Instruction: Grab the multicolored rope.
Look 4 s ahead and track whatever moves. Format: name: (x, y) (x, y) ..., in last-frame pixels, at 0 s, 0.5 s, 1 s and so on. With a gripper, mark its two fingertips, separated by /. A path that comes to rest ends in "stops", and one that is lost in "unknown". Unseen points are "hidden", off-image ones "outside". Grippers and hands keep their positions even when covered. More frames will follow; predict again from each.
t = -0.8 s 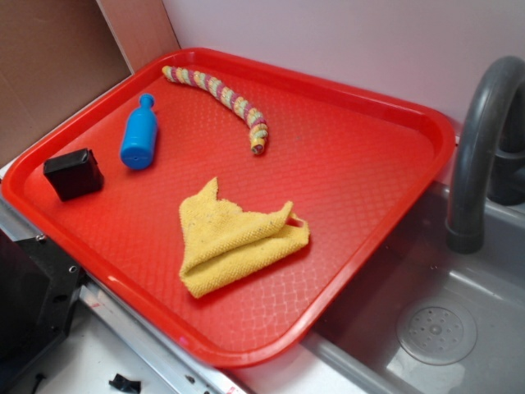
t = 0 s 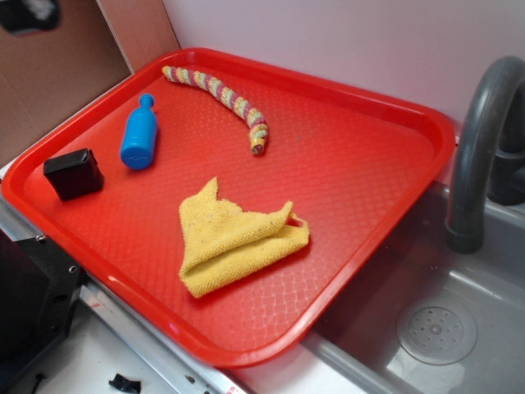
multicolored rope: (224, 94) (224, 94) (224, 94) (224, 94) (224, 94) (222, 96) (217, 94) (200, 79) (174, 54)
robot's right gripper: outside/(40, 20) (78, 57)/(142, 26) (161, 92)/(218, 64) (200, 100)/(250, 73) (211, 117)/(260, 93) (221, 116)/(259, 97) (228, 116)/(248, 107) (218, 77)/(242, 74) outside

